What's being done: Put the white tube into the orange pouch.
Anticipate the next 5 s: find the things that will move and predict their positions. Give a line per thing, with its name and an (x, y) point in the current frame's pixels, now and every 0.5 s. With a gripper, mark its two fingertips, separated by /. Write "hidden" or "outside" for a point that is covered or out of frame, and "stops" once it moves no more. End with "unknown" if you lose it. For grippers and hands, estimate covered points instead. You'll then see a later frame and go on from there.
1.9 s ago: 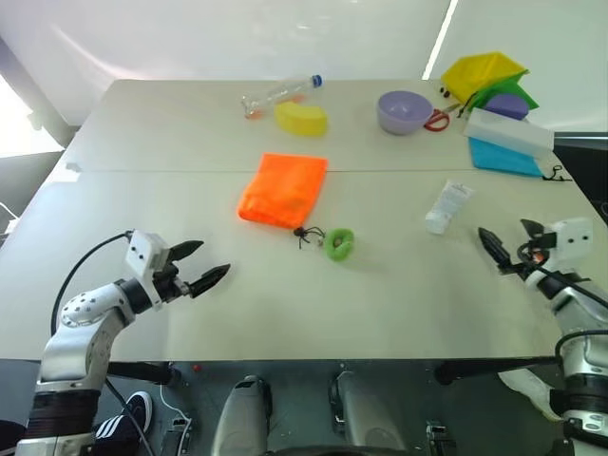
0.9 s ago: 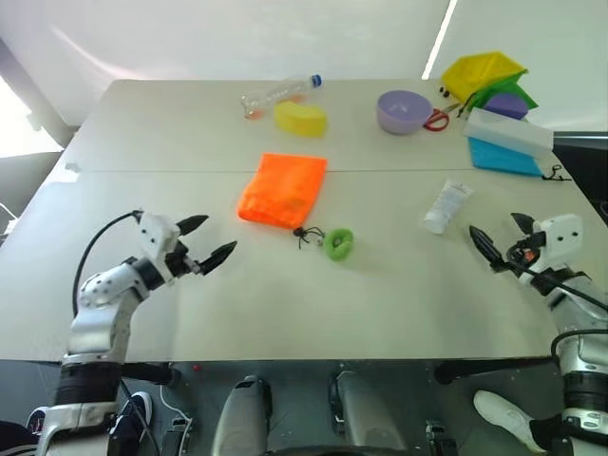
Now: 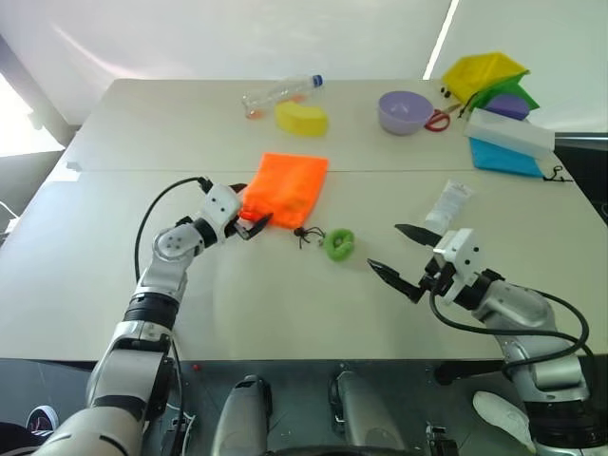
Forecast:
orange drawstring pouch: (284, 190) (284, 190) (284, 190) (283, 191) (275, 197) stops
white tube: (448, 206) (448, 206) (448, 206) (448, 206) (448, 206) (448, 206) (441, 205) (430, 203) (389, 207) (344, 221) (300, 235)
left gripper: (248, 185)/(274, 213) (246, 185)/(270, 217) (244, 188)/(262, 219) (255, 202)/(261, 219) (248, 230)/(252, 234) (257, 224)/(261, 227) (263, 224)/(266, 226) (265, 225)/(268, 227) (267, 225)/(271, 227) (265, 224)/(268, 226) (263, 223)/(266, 225)
right gripper: (367, 258)/(394, 225) (367, 253)/(395, 221) (367, 252)/(396, 220) (367, 251)/(397, 218) (368, 251)/(399, 219) (407, 210)/(434, 201) (416, 207)/(439, 198) (414, 217)/(431, 208) (386, 232)/(402, 224) (342, 242)/(357, 230) (298, 253)/(313, 237)

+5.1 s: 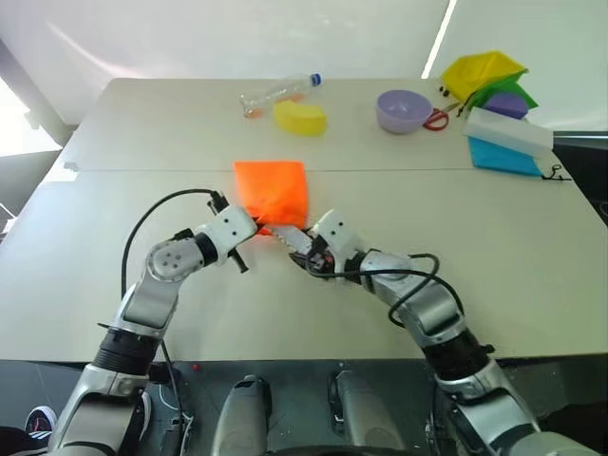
white tube: (291, 237) (291, 223) (284, 214) hidden (275, 209) (273, 210) (270, 211) (269, 212) (271, 213) stops
green ring: hidden hidden hidden (339, 244) (336, 241) (332, 238) (328, 236) (325, 232) (342, 227) (343, 225) (353, 217)
left gripper: (262, 223)/(265, 225) (263, 222)/(266, 224) (268, 225)/(271, 227) (271, 227)/(274, 229) (268, 226)/(271, 228) (262, 230)/(265, 232) (253, 237)/(257, 239) (250, 238)/(254, 240) (250, 239)/(258, 247) (258, 233)/(272, 256) (284, 218)/(293, 248)
right gripper: (289, 255)/(304, 238) (289, 241)/(304, 226) (279, 236)/(295, 223) (274, 226)/(284, 215) (267, 227)/(280, 212) (275, 233)/(292, 215) (298, 242)/(318, 224) (315, 238)/(329, 230) (335, 233)/(345, 227) (334, 233)/(345, 227) (343, 224)/(353, 219)

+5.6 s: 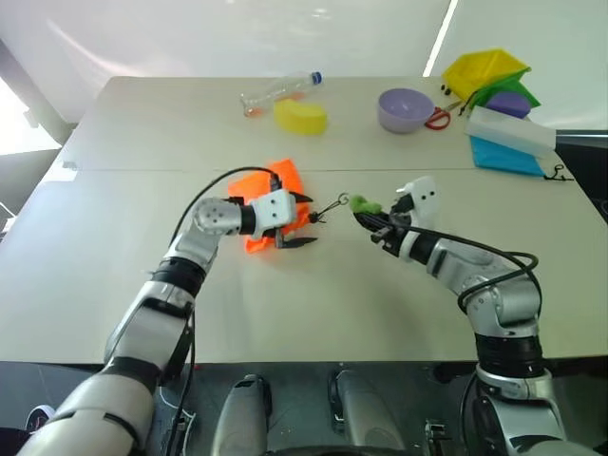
left gripper: (314, 200)/(318, 238) (310, 200)/(319, 237) (308, 200)/(324, 234) (309, 199)/(326, 232) (310, 203)/(325, 231) (312, 207)/(324, 228) (313, 207)/(324, 224) (315, 207)/(323, 219) (315, 208)/(322, 218) (317, 212)/(321, 216) (313, 217)/(317, 220)

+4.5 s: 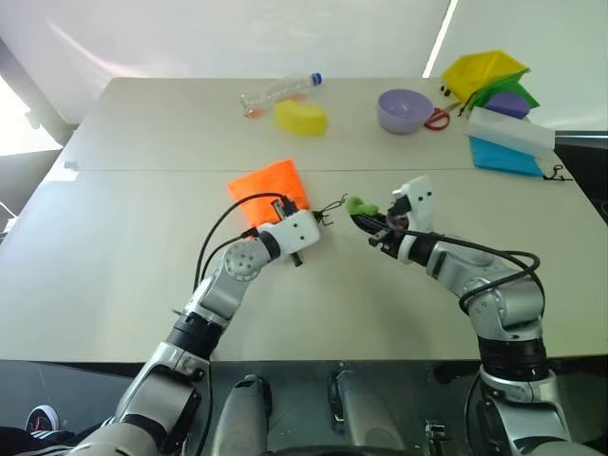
green ring: (362, 207) (369, 206) (370, 207) (367, 210) (368, 215) (372, 233) (365, 227) stops
left gripper: (317, 212)/(321, 216) (313, 217)/(317, 220) (311, 211)/(317, 220) (306, 199)/(318, 220) (307, 201)/(318, 221) (307, 201)/(315, 226) (323, 205)/(324, 231) (321, 219)/(317, 241) (323, 217)/(321, 237) (321, 221)/(319, 241) (320, 223)/(318, 241)
right gripper: (350, 215)/(361, 210) (357, 214)/(368, 209) (359, 214)/(370, 209) (355, 217)/(366, 213) (356, 222)/(367, 217) (362, 241)/(373, 236) (357, 234)/(367, 229) stops

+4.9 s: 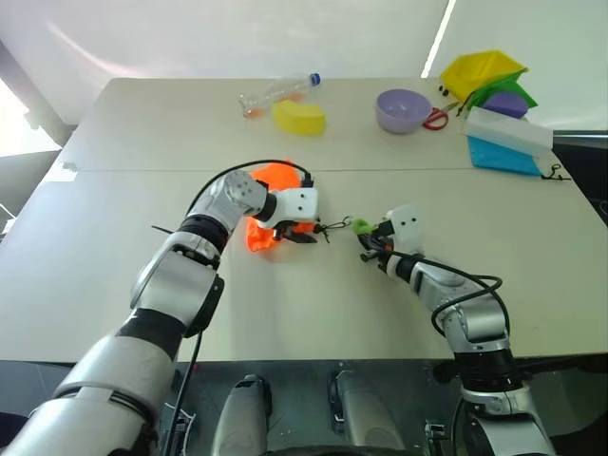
green ring: (365, 228) (364, 225) (363, 223) (362, 220) (359, 216) (359, 216) (359, 216) (365, 213) (380, 206) (389, 204) (383, 219)
left gripper: (320, 222)/(318, 241) (320, 223)/(319, 239) (320, 224)/(319, 236) (322, 225)/(321, 235) (320, 218)/(322, 240) (322, 219)/(324, 239) (325, 224)/(325, 235) (320, 229)/(319, 235) (304, 232)/(303, 239) (277, 239)/(276, 247) (280, 217)/(283, 238)
right gripper: (357, 235)/(367, 229) (357, 232)/(366, 227) (356, 230)/(365, 224) (355, 228)/(365, 222) (353, 223)/(363, 218) (353, 224)/(363, 218) (354, 224)/(363, 218) (360, 221)/(369, 214) (375, 212)/(384, 204) (385, 210)/(393, 199) (374, 225)/(393, 210)

